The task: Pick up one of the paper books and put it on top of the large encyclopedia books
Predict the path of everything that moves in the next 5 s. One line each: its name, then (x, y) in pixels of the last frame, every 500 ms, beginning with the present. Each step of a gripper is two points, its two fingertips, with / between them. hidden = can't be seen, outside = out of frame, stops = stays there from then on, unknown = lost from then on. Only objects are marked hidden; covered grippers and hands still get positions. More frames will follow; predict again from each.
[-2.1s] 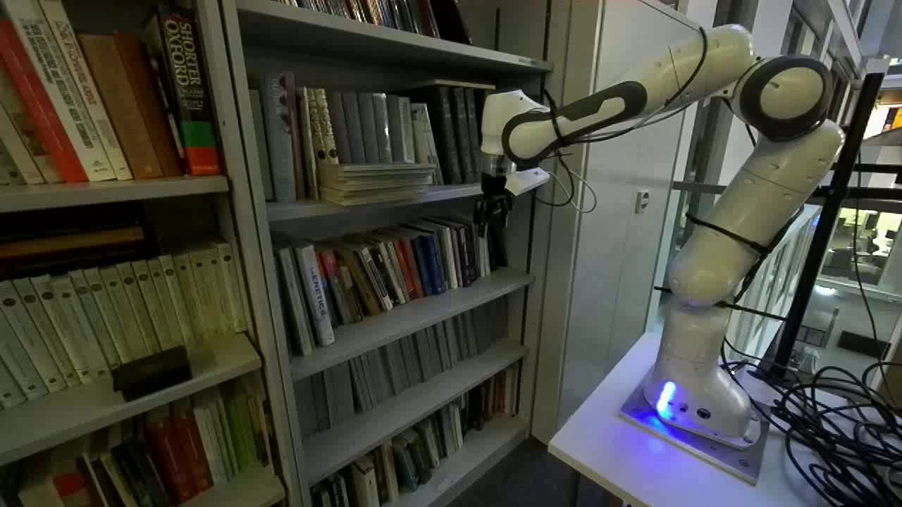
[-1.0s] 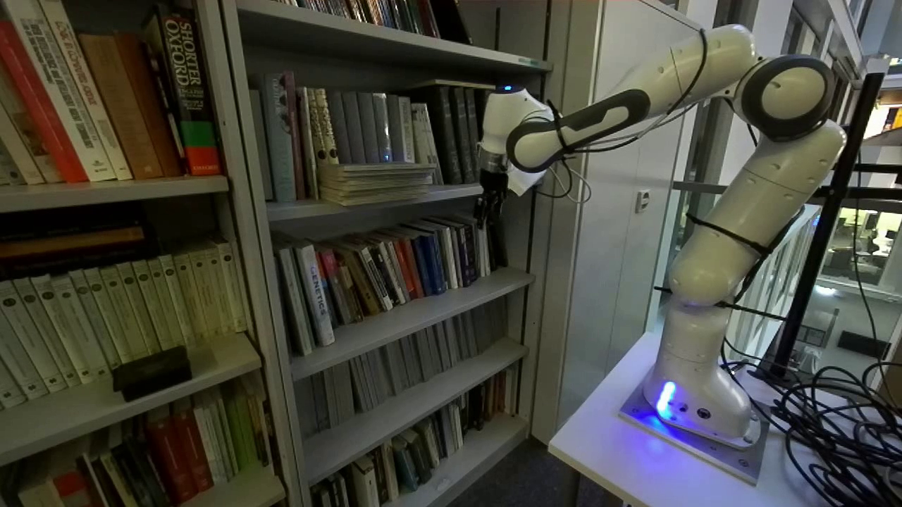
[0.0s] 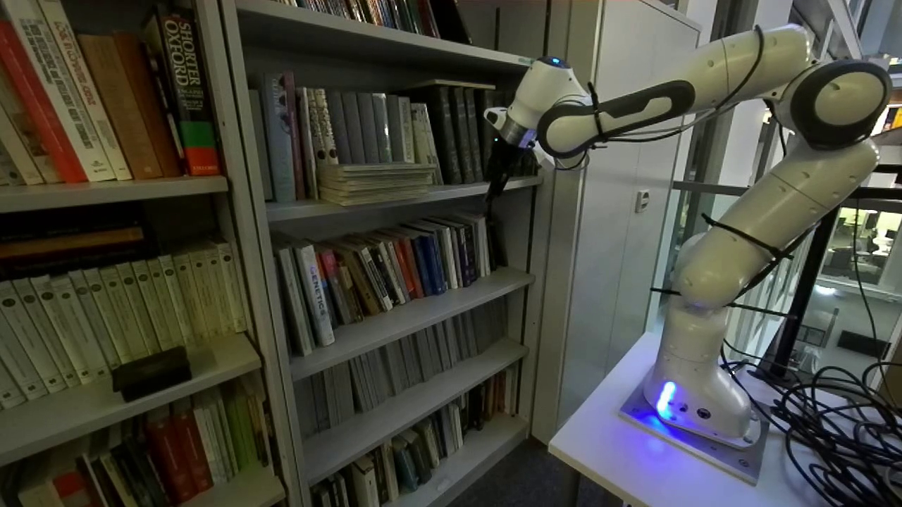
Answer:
gripper: (485, 181)/(486, 200) (485, 181)/(486, 201) (477, 163)/(483, 190) (465, 133)/(470, 166) (464, 130)/(467, 163) (449, 133)/(455, 168) (436, 129)/(444, 166) (424, 126)/(433, 163) (415, 125)/(425, 162) stops

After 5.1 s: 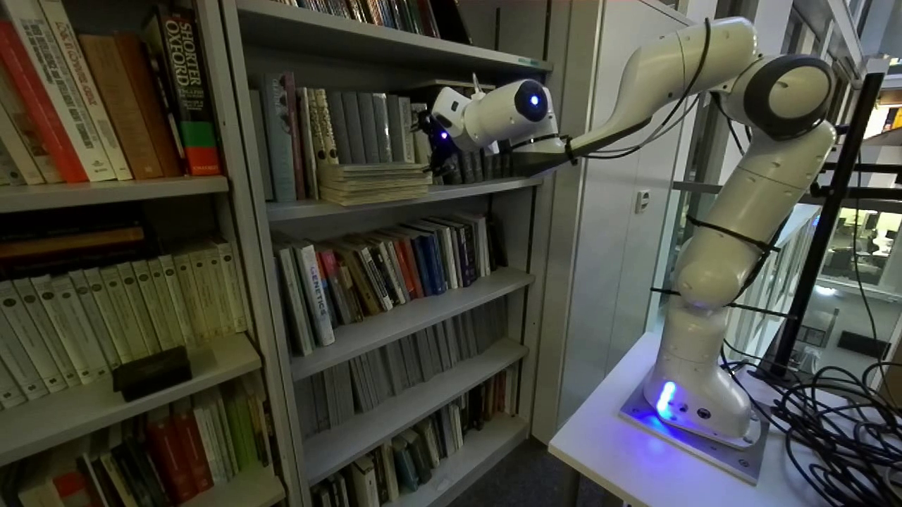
gripper: (411, 131)/(421, 167) (406, 132)/(415, 168) (404, 132)/(413, 168) (404, 136)/(411, 168) (404, 149)/(406, 161) (405, 154)/(406, 158) (406, 151)/(407, 155) (409, 147)/(410, 152) (413, 153)/(414, 157) (415, 158)/(416, 162) (416, 156)/(419, 166)

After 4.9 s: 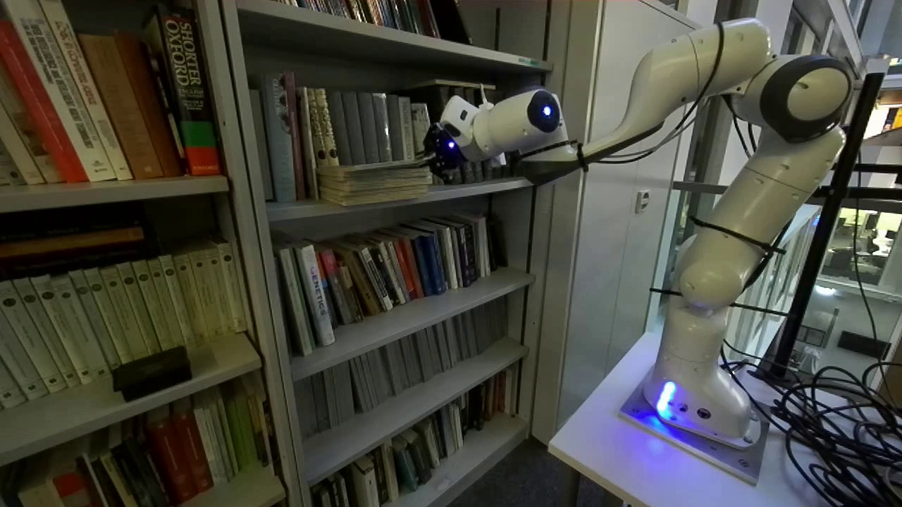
gripper: (416, 158)/(418, 163) (414, 147)/(421, 174) (413, 140)/(423, 178) (409, 136)/(418, 174) (404, 134)/(410, 172) (400, 130)/(405, 168) (398, 136)/(403, 173) (399, 138)/(404, 175) (399, 137)/(404, 172) (398, 139)/(402, 168) (397, 146)/(399, 165)

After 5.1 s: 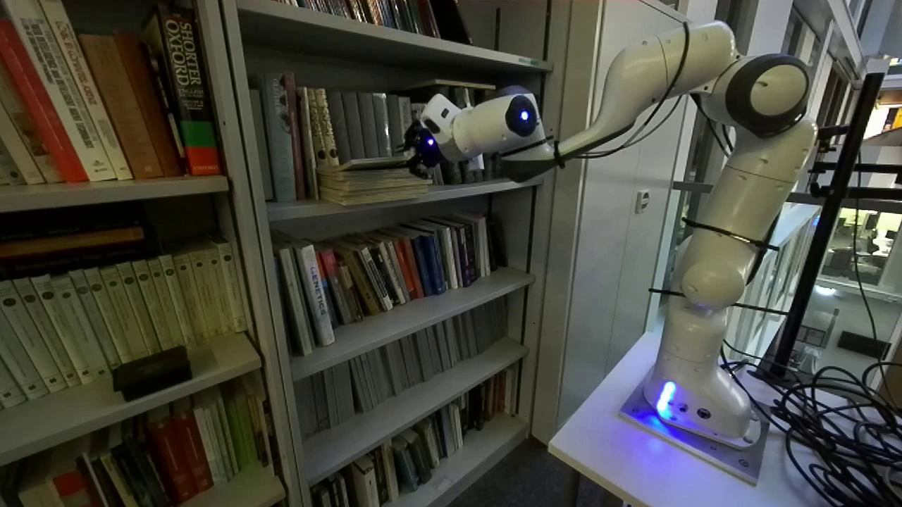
thin grey paperback book: (372, 163) (372, 162) (377, 151) (392, 127) (413, 97) (415, 81) (406, 73) (404, 68) (405, 67) (408, 68) (415, 70)
gripper: (396, 150)/(398, 164) (397, 157)/(397, 162) (399, 144)/(400, 149) (415, 116)/(416, 121) (443, 81)/(442, 86) (441, 68)/(441, 73) (434, 60)/(434, 65) (431, 50)/(431, 55) (430, 54)/(430, 59) (435, 49)/(435, 54) (438, 53)/(439, 58)

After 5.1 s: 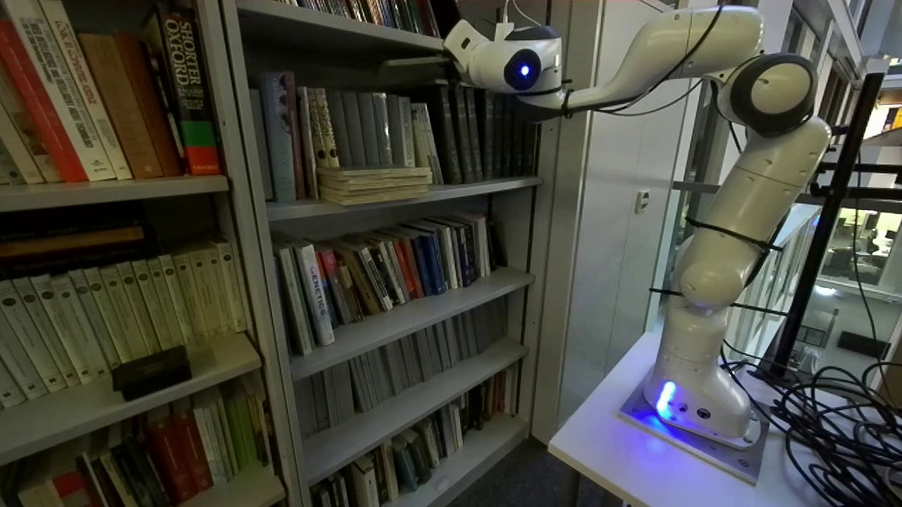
thin grey paperback book: (416, 70) (420, 76) (428, 76) (428, 78) (428, 79) (432, 79) (443, 73) stops
gripper: (439, 55)/(439, 60) (441, 63)/(441, 67) (450, 63)/(450, 68) (449, 66)/(450, 71) (446, 69)/(446, 74) (442, 74)/(443, 78) (461, 62)/(462, 67) (473, 64)/(473, 68) stops

